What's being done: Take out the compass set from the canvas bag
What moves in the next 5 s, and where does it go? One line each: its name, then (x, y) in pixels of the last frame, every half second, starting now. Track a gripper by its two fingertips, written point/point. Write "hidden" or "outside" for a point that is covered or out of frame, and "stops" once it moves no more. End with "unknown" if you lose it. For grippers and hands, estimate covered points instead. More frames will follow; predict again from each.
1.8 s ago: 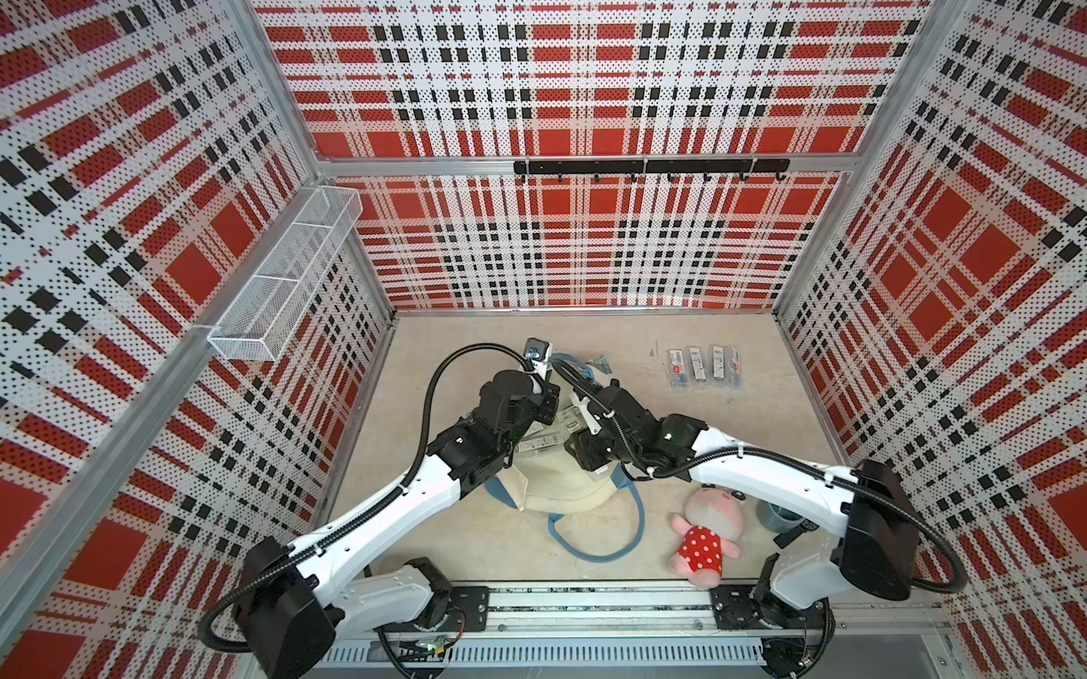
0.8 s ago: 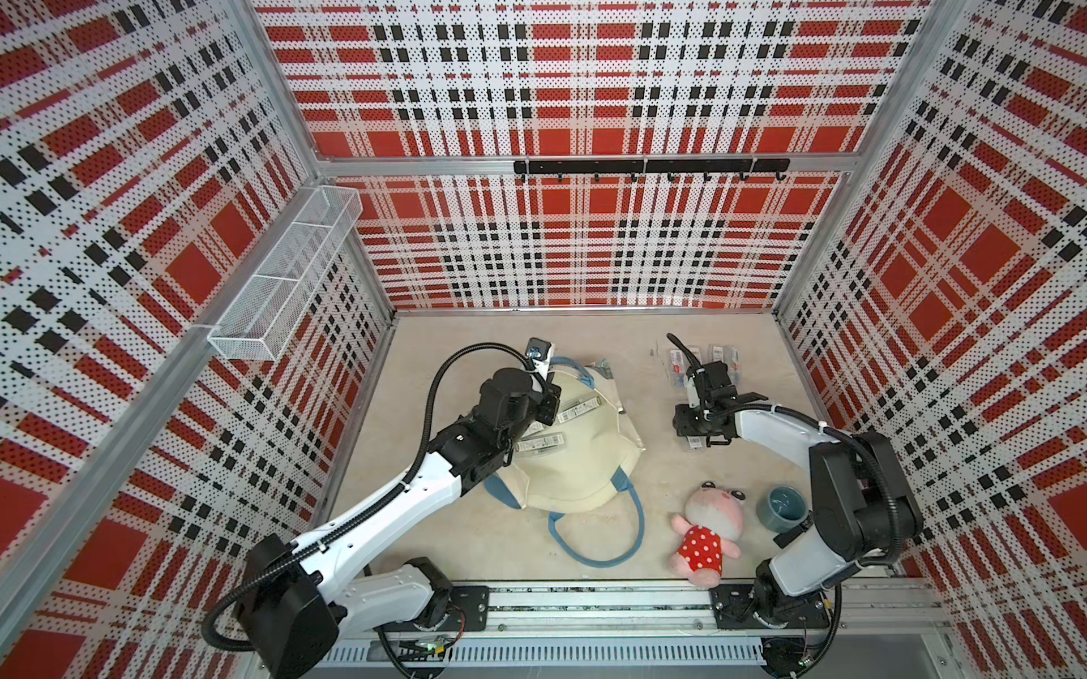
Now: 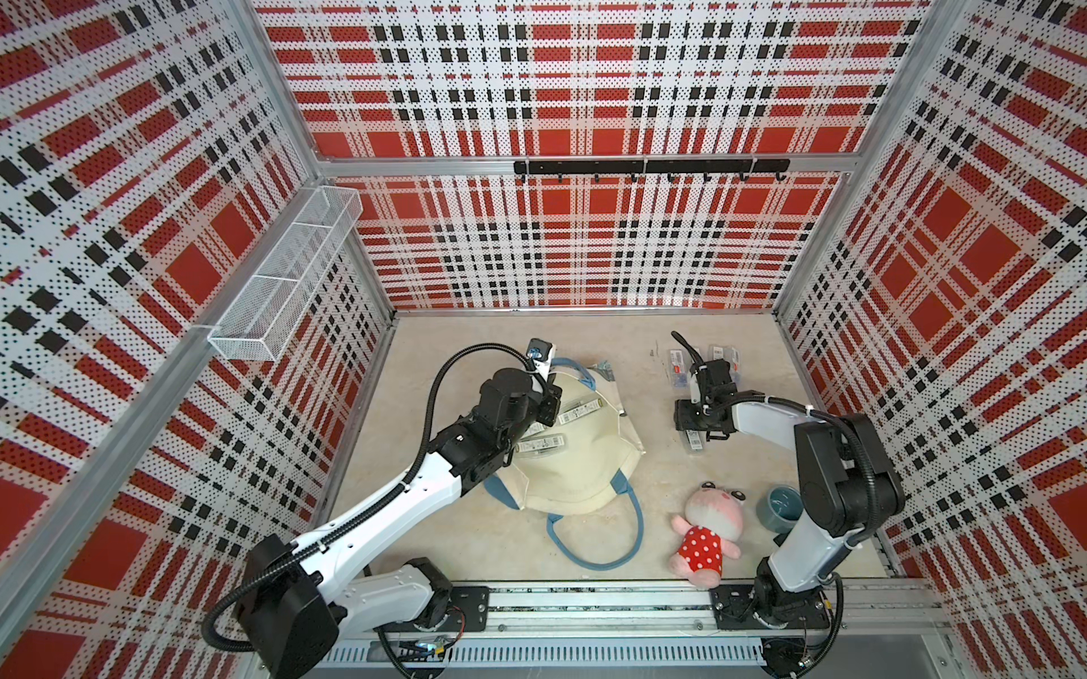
robot's right gripper: (677, 417)/(700, 417) (628, 435)/(640, 414) (576, 490)/(572, 464) (540, 471)/(537, 445) (525, 457)/(528, 430) (526, 463)/(531, 444) (557, 480)/(564, 462) (583, 495)/(590, 475) (591, 501)/(595, 479) (582, 485)/(586, 461) (586, 443)/(596, 418)

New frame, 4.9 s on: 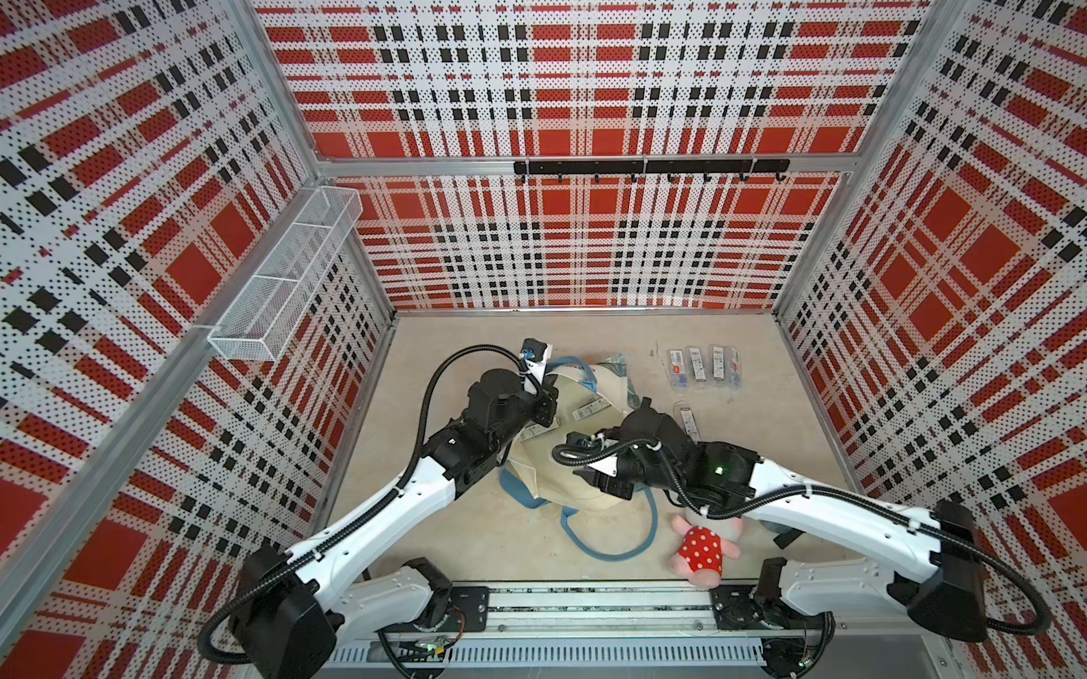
robot's left gripper: (552, 373)/(554, 374) (552, 373)/(554, 374) (554, 374)/(556, 375) (555, 375)/(557, 375) (557, 375)/(558, 376) (561, 379)/(563, 380) (573, 390)/(575, 391) (573, 391)/(574, 392) (565, 386)/(567, 387) (563, 377)/(565, 378) (563, 373)/(565, 374)
robot's right gripper: (577, 469)/(583, 444) (703, 368)/(723, 366) (705, 420)/(724, 421) (699, 420)/(720, 421) (696, 399)/(719, 397) (608, 468)/(619, 439) (569, 469)/(569, 446) (537, 450)/(541, 420) (537, 447)/(546, 429) (546, 457)/(560, 442) (548, 457)/(571, 442)

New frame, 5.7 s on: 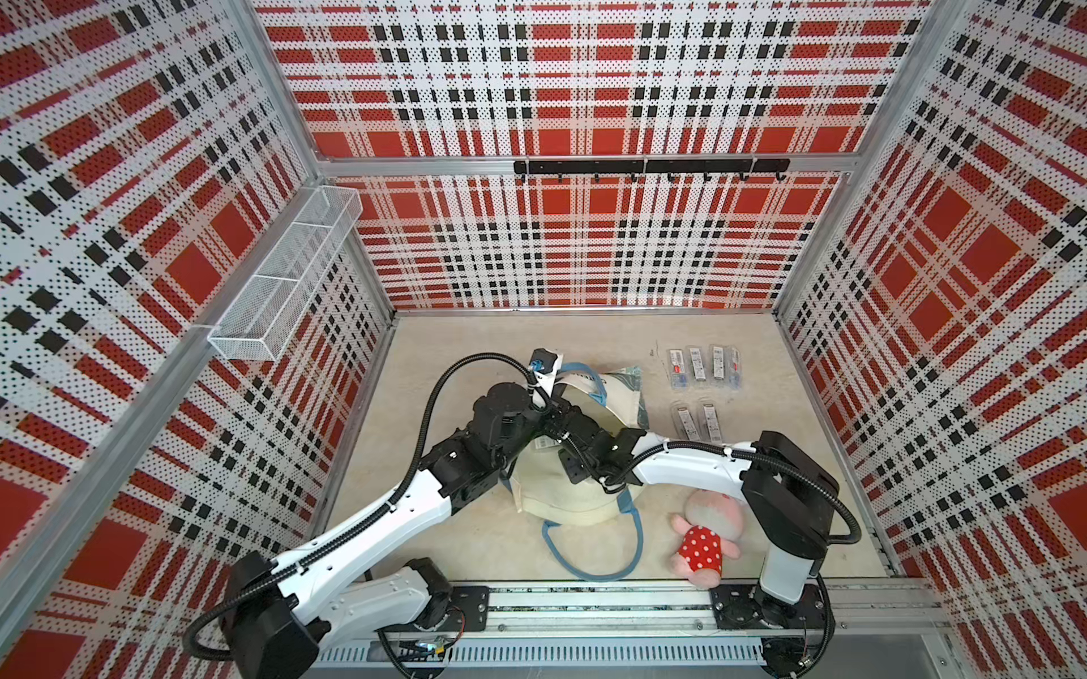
cream canvas bag with blue handles: (572, 452) (569, 450) (562, 447) (562, 446) (561, 446) (559, 445) (559, 445) (569, 430) (582, 419) (584, 428) (584, 429)
compass set in clear case: hidden hidden hidden hidden hidden hidden hidden (572, 465) hidden (741, 424) (736, 427)
robot's right gripper: (565, 459)/(583, 449) (555, 480)/(572, 460) (561, 459)/(591, 446) (561, 453)/(594, 448) (558, 446)/(584, 442) (566, 451)/(584, 447) (571, 482)/(589, 473) (599, 472)/(615, 460) (725, 419)/(744, 425) (733, 423)/(752, 428) (722, 425)/(747, 432)

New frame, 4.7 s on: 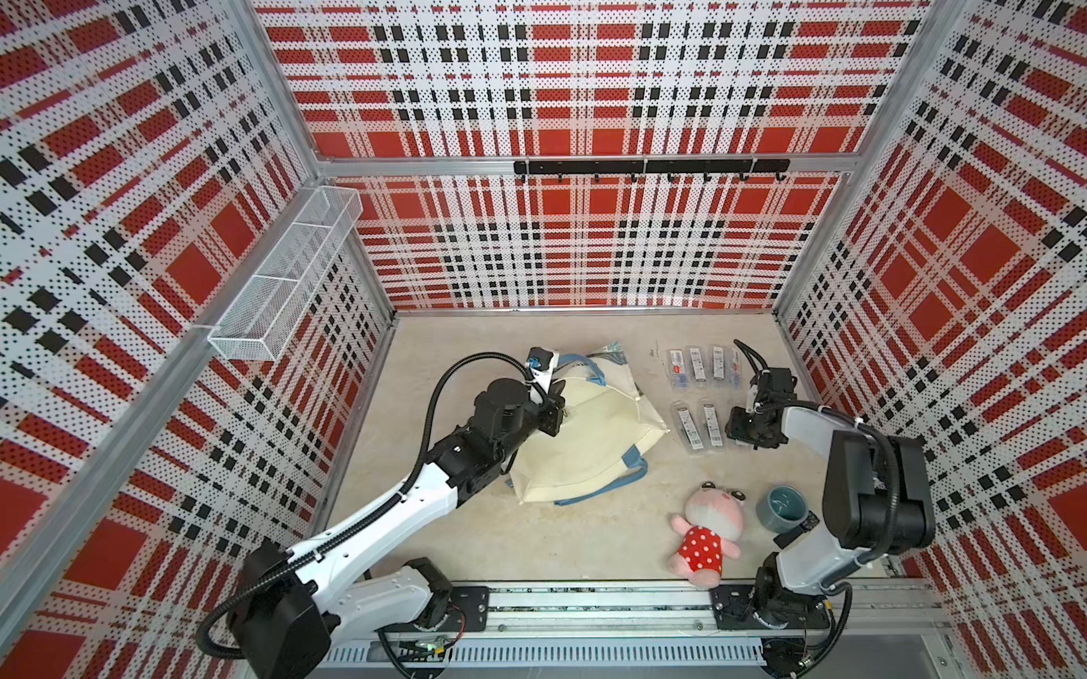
cream canvas bag with blue handles: (584, 429) (584, 429) (584, 429) (585, 435) (581, 445) (575, 452) (558, 446) (551, 452) (565, 454) (577, 447) (573, 440)
robot's left gripper: (562, 383)/(564, 384) (563, 383)/(564, 384) (563, 384)/(565, 385) (568, 388)/(570, 389) (575, 390)/(577, 391) (584, 400)/(586, 401) (565, 390)/(566, 391) (557, 382)/(559, 383) (565, 385)/(567, 386) (559, 381)/(560, 382) (555, 380)/(557, 380)
robot's right gripper: (728, 429)/(747, 434) (721, 423)/(745, 430) (717, 416)/(739, 423) (655, 420)/(672, 401) (573, 477)/(570, 451) (550, 454)/(545, 434) (542, 433)/(543, 415) (536, 453)/(539, 442) (564, 471)/(566, 463) (577, 481)/(576, 471) (540, 452)/(539, 441)

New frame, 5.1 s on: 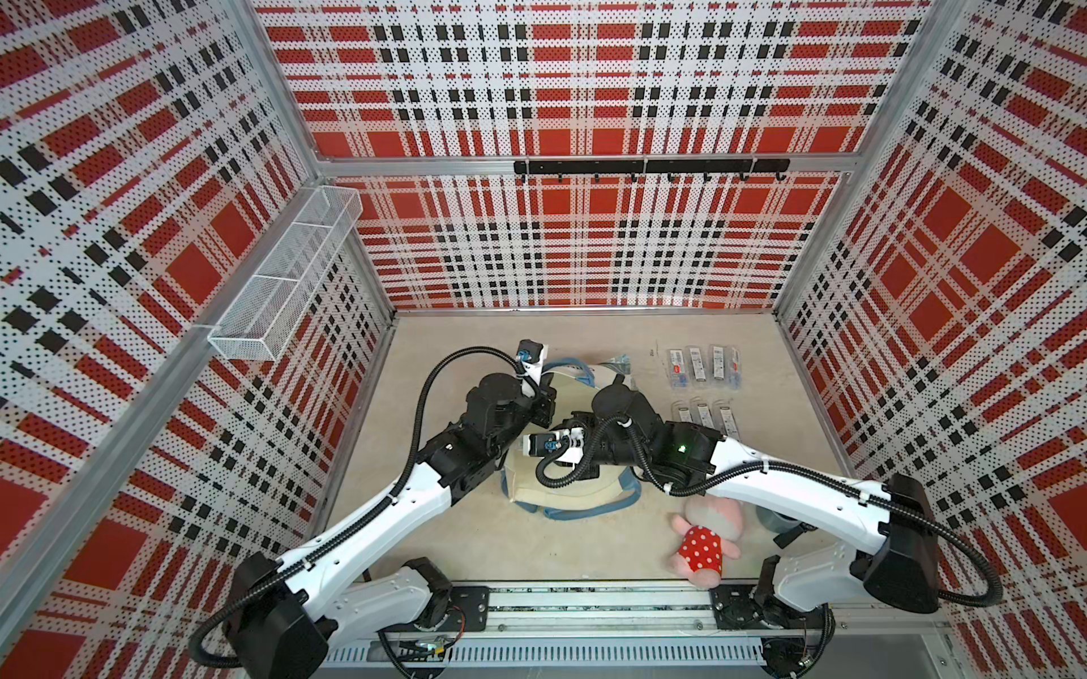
cream canvas bag with blue handles: (572, 438) (572, 436) (572, 436) (572, 436) (572, 436) (571, 437) (571, 438) (572, 434) (580, 421) (582, 421) (584, 411)
compass set in clear case: (690, 428) hidden hidden hidden hidden hidden hidden hidden hidden (717, 428) (717, 428)
compass set in clear case: (708, 424) hidden hidden hidden hidden hidden hidden hidden hidden (735, 424) (735, 424)
compass set in clear case: (730, 426) hidden hidden hidden hidden hidden hidden hidden hidden (756, 426) (756, 426)
compass set in clear case: hidden (614, 414) (674, 426) (663, 433) (660, 429) (657, 430) (668, 431) (696, 433) hidden (696, 433) (696, 433)
robot's left gripper: (551, 375)/(553, 375) (542, 370)/(544, 370) (541, 371)/(543, 371) (541, 371)/(543, 372) (540, 372)/(542, 373) (541, 373)/(543, 374) (541, 374)/(543, 375) (540, 364)/(542, 364) (542, 346)/(543, 345) (532, 358)/(533, 357) (530, 363)/(531, 362)
robot's right gripper: (538, 449)/(539, 437) (605, 411)/(611, 400) (668, 421)/(677, 420) (666, 428)/(678, 426) (669, 424)/(686, 422) (649, 426)/(677, 416) (675, 427)/(702, 418) (672, 400)/(698, 400) (628, 446)/(646, 452) (629, 449)/(643, 456) (623, 414)/(624, 414)

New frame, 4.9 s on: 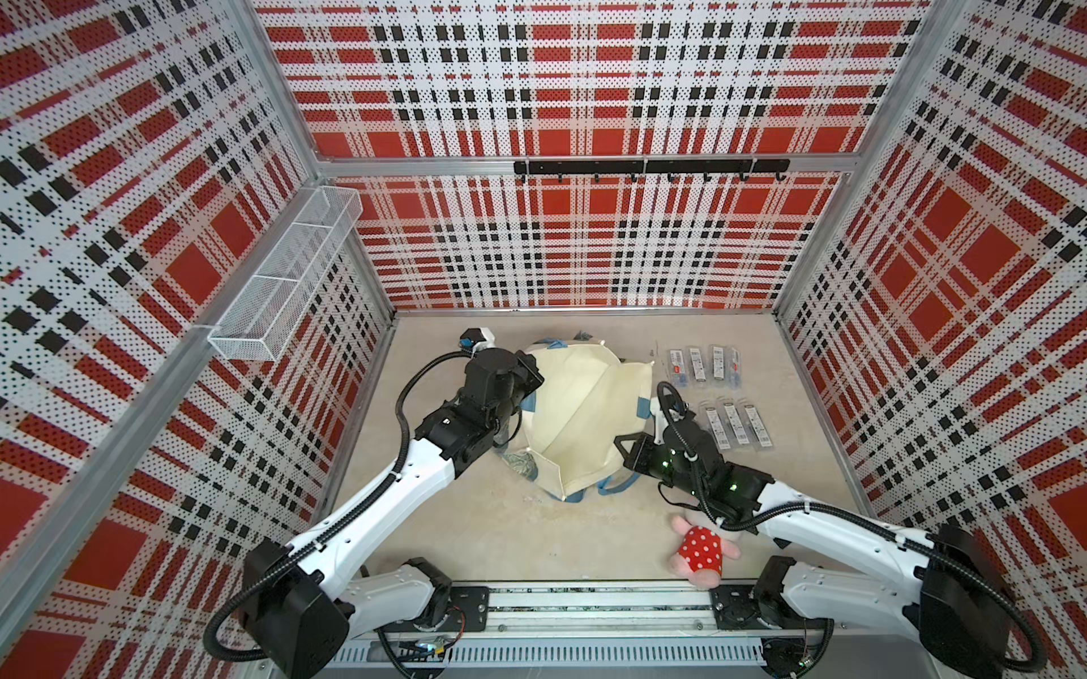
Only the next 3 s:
robot's left gripper: (530, 360)/(531, 359) (550, 384)/(552, 383) (546, 405)/(557, 393) (505, 377)/(537, 358) (418, 401)/(459, 387) stops
robot's right gripper: (619, 438)/(619, 438) (619, 379)/(620, 379) (613, 394)/(616, 394) (614, 362)/(638, 361) (690, 400)/(724, 393) (703, 413)/(744, 410) (711, 392)/(752, 393)

